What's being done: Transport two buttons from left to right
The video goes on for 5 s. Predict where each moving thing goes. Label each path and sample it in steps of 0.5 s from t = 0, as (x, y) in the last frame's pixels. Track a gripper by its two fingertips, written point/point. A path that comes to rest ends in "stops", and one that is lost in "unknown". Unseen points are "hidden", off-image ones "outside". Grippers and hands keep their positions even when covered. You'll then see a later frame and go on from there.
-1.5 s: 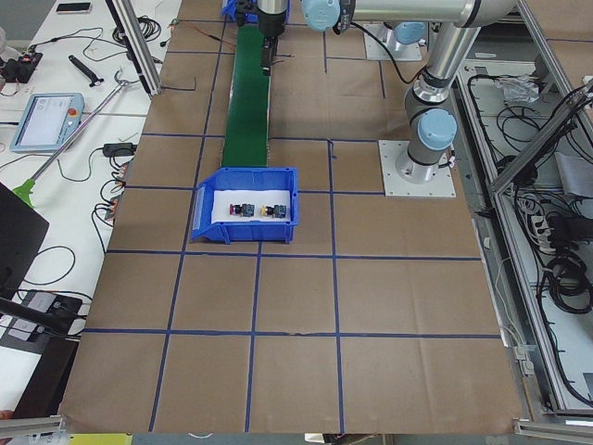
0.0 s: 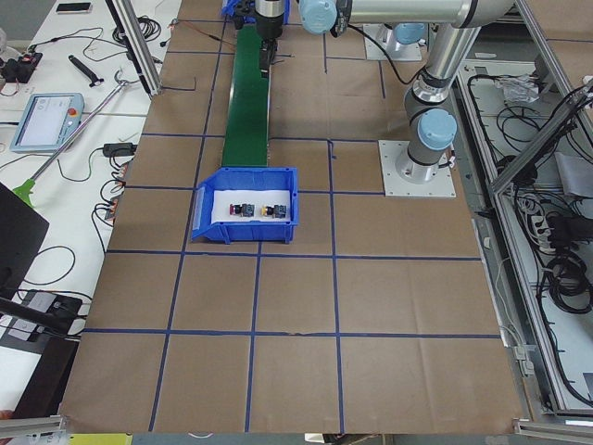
robot's left gripper: (266, 77)/(271, 59) (262, 88)/(267, 69) (261, 156)/(262, 131) (267, 198)/(266, 173) (267, 207)/(267, 183) (266, 212)/(268, 188) (264, 219)/(267, 195) (264, 221)/(267, 198) (265, 221)/(268, 200) (266, 216)/(267, 207) (263, 209)/(263, 200)

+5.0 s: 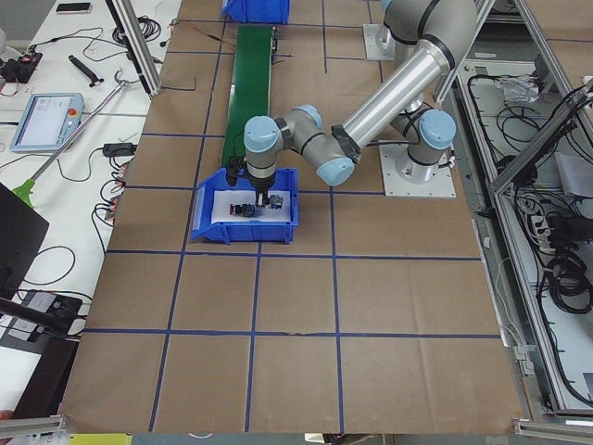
yellow push button: (271, 201) (261, 174) (252, 147) (242, 120) (245, 127) (246, 132) (246, 135) (246, 131) (246, 126) (247, 122) hidden
robot's left gripper: (262, 207)/(263, 198) (249, 186)/(250, 177) (229, 147)/(230, 139) (235, 124)/(236, 117) (241, 130)/(242, 123) (241, 139)/(241, 132) (239, 140)/(240, 129) (235, 127)/(236, 109) (236, 112)/(238, 92) (235, 149)/(239, 126) (246, 183)/(249, 158)

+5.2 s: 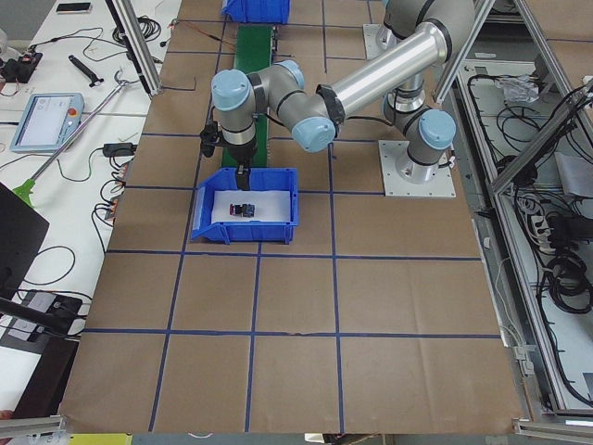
yellow push button: hidden hidden hidden (248, 103) (248, 99) (249, 94) (249, 90) (249, 87) hidden hidden hidden
red push button: (242, 210) (242, 210) (242, 210) (242, 210) (242, 210) (240, 207) (238, 203) (236, 194) (237, 170) (238, 147) (240, 129)
robot's left gripper: (246, 189)/(250, 164) (246, 203)/(249, 179) (247, 212)/(250, 189) (248, 218)/(251, 196) (246, 222)/(249, 201) (243, 220)/(246, 203) (241, 213)/(243, 202) (237, 203)/(238, 192) (229, 173)/(231, 162) (231, 134)/(233, 124) (242, 136)/(243, 127)

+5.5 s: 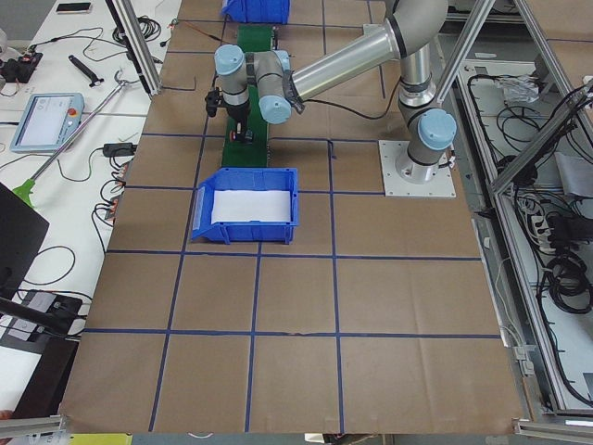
yellow push button: hidden hidden hidden (252, 57) (252, 55) (252, 52) (253, 48) (253, 45) (254, 42) hidden hidden
red push button: (242, 136) (244, 139) (245, 136) (246, 133) (246, 129) (246, 125) (247, 120) (247, 115) (247, 111) (248, 107) (248, 103)
robot's left gripper: (244, 141)/(245, 132) (247, 143)/(248, 134) (244, 145)/(245, 126) (242, 126)/(244, 106) (266, 94)/(267, 74) (277, 84)/(278, 65) stops
robot's right gripper: outside outside (267, 0)/outside (254, 8)/outside (246, 29)/(248, 16) (246, 38)/(247, 26) (252, 46)/(253, 34) (257, 51)/(259, 39) (262, 47)/(263, 41) (262, 21)/(264, 16) outside

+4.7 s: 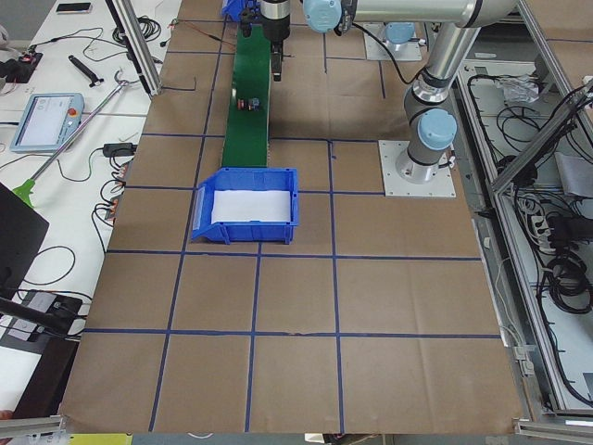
red push button: (248, 105) (249, 101) (249, 96) (249, 92) (249, 89) (250, 85) (250, 82) (250, 79) (251, 75) (251, 72) (251, 68)
robot's right gripper: outside outside outside outside (278, 5)/(278, 1) (276, 6)/outside outside outside outside outside (265, 0)/outside

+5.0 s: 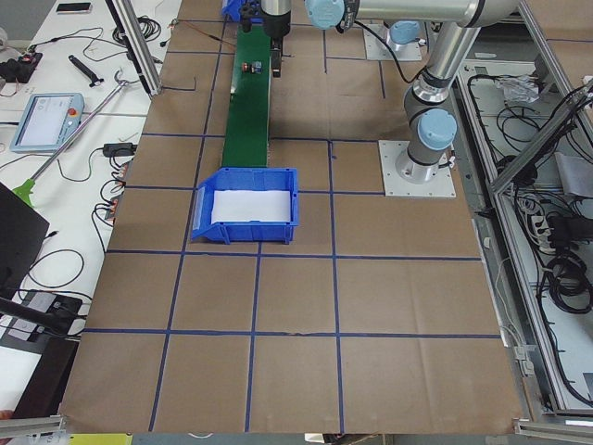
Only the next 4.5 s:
red push button: (251, 68) (251, 64) (252, 61) (252, 57) (253, 54) (253, 51) (253, 48) (253, 45) hidden hidden
robot's right gripper: (265, 1)/outside (260, 6)/outside (258, 12)/(259, 0) (257, 19)/(259, 7) (257, 28)/(259, 17) (256, 36)/(259, 24) (254, 41)/(257, 29) (255, 48)/(258, 37) (259, 48)/(260, 42) (257, 28)/(259, 23)

